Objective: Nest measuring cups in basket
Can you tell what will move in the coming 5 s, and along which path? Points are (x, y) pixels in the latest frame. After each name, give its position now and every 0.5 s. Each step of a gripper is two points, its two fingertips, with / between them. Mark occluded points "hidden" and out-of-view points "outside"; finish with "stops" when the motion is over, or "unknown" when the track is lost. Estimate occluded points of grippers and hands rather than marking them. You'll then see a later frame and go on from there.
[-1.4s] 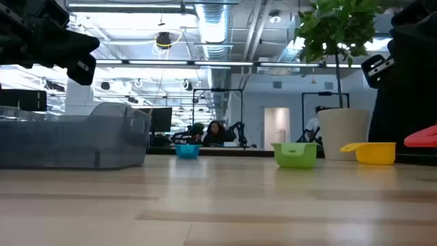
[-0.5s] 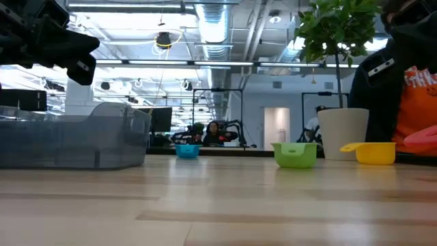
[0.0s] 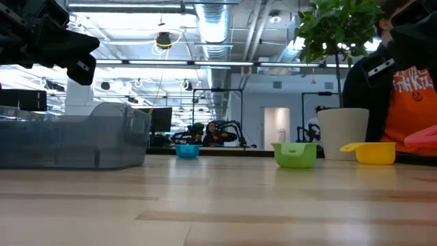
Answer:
robot's left gripper: (96, 43)/(96, 43) (96, 43)/(96, 43) (100, 46)/(100, 46) (112, 53)/(112, 53) (108, 39)/(108, 39) outside outside outside (179, 3)/(179, 3) outside (177, 11)/outside
robot's right gripper: (398, 29)/(392, 33) (398, 29)/(392, 33) (398, 29)/(392, 33) (397, 29)/(391, 33) (401, 2)/(394, 5) outside outside outside (360, 14)/(356, 21) (329, 27)/(322, 48) (338, 41)/(331, 80)

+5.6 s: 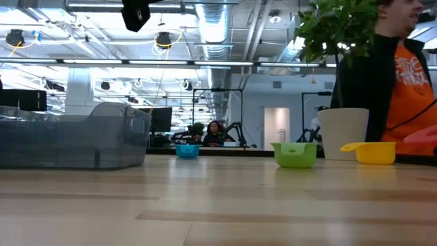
robot's left gripper: outside outside outside outside outside outside outside outside outside outside (113, 16)/(101, 8)

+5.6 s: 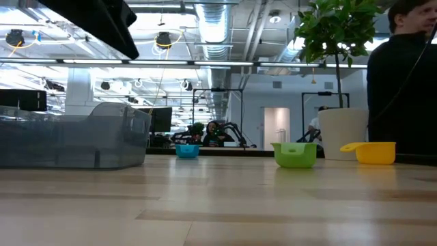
red measuring cup: hidden hidden hidden hidden (402, 109) (252, 29) (156, 4) (94, 21) (85, 45) (83, 68) (85, 74)
robot's left gripper: (136, 57)/(123, 50) (143, 56)/(131, 48) (146, 55)/(135, 47) (149, 52)/(139, 41) (138, 33)/(126, 17) (93, 1)/outside outside (65, 2)/outside (62, 12)/outside (66, 11)/outside (70, 12)/(52, 0)
robot's right gripper: outside outside outside outside (397, 99)/(397, 98) (244, 35)/(244, 36) (161, 5)/(161, 5) (108, 28)/(109, 28) (110, 47)/(110, 47) (99, 73)/(99, 73) (105, 75)/(106, 76)

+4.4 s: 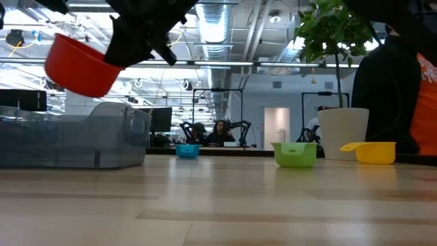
red measuring cup: (82, 67) (85, 73) (89, 78) (87, 88) (81, 103) (79, 103) (87, 115) (96, 130) (106, 146) stops
robot's right gripper: (102, 69)/(102, 69) (103, 75)/(104, 75) (109, 80)/(109, 81) (111, 85)/(112, 86) (102, 101)/(102, 101) (102, 102)/(107, 105) (102, 104)/(109, 107) (102, 104)/(110, 107) (96, 99)/(106, 103) outside outside

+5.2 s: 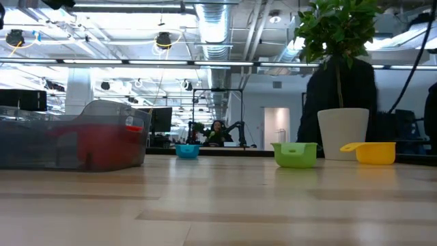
large blue measuring cup: hidden hidden hidden hidden hidden (396, 155) (288, 154) (279, 154) (249, 154) (220, 154) (208, 154)
robot's left gripper: (73, 3)/outside (107, 6)/outside (150, 3)/outside (163, 7)/outside outside outside outside outside outside outside outside
robot's right gripper: outside outside outside outside outside (365, 164)/(365, 165) (270, 72)/(270, 74) (330, 125)/(331, 125) (308, 166)/(310, 167) (307, 124)/(309, 125) (317, 16)/(318, 20)

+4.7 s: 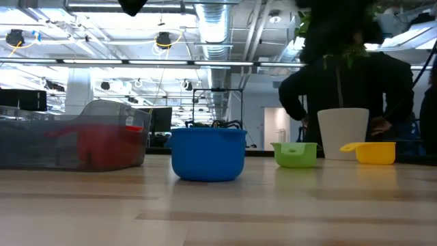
robot's left gripper: outside outside outside (241, 29)/(243, 3) (226, 51)/(228, 29) (230, 28)/(215, 7) (221, 88)/(206, 81) (206, 112)/(187, 110) (204, 126)/(183, 126) (201, 153)/(181, 158) (198, 154)/(184, 158)
robot's right gripper: (305, 63)/(306, 64) (326, 9)/(328, 14) outside outside outside outside stops

